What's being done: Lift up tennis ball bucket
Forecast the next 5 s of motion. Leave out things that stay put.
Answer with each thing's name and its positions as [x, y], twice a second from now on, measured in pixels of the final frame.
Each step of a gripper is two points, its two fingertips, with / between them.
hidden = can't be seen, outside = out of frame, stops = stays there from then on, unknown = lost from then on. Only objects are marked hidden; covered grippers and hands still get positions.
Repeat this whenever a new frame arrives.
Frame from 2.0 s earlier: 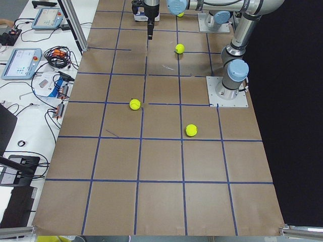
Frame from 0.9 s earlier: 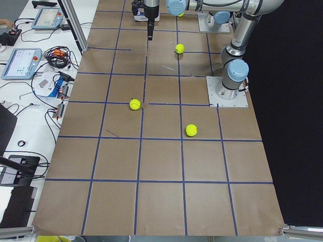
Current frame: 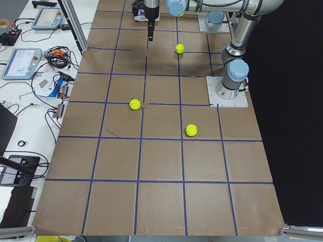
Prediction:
white and blue tennis ball can: [147, 17] [147, 17] [147, 17] [147, 16] [145, 15] [139, 15] [133, 18] [132, 27] [132, 35] [131, 42] [132, 44]
robot's right gripper: [145, 6]/outside [144, 13]/[144, 7] [145, 17]/[145, 11] [146, 20]/[146, 14] [146, 19]/[146, 15] [140, 16]/[138, 12] [134, 24]/[128, 20] [132, 34]/[125, 32] [134, 42]/[126, 40] [135, 44]/[126, 43] [136, 47]/[127, 45]

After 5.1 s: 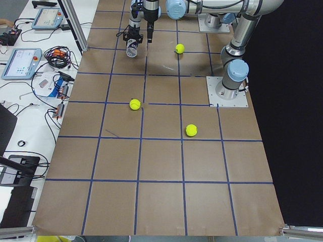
robot's left gripper: [150, 43]/[151, 33] [150, 43]/[151, 33] [150, 45]/[150, 35] [150, 45]/[150, 35] [150, 45]/[150, 35] [152, 44]/[151, 34] [148, 44]/[148, 34] [138, 51]/[138, 39] [132, 58]/[132, 45] [132, 57]/[131, 45] [132, 54]/[131, 47]
robot's right gripper: [136, 47]/[127, 46] [136, 47]/[125, 45] [132, 36]/[121, 31] [130, 14]/[119, 7] outside outside outside stops

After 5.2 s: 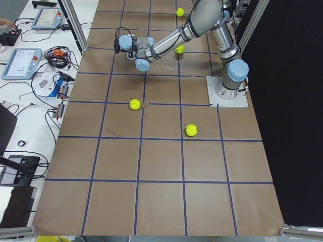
white and blue tennis ball can: [131, 47] [131, 42] [129, 40] [127, 48] [128, 51] stops
robot's left gripper: [132, 51]/[131, 46] [130, 35]/[130, 35] [128, 33]/[128, 33] [128, 40]/[129, 40] [130, 42]/[130, 41] [129, 44]/[131, 41] [129, 37]/[133, 29] [139, 38]/[142, 30] [146, 41]/[149, 32] stops

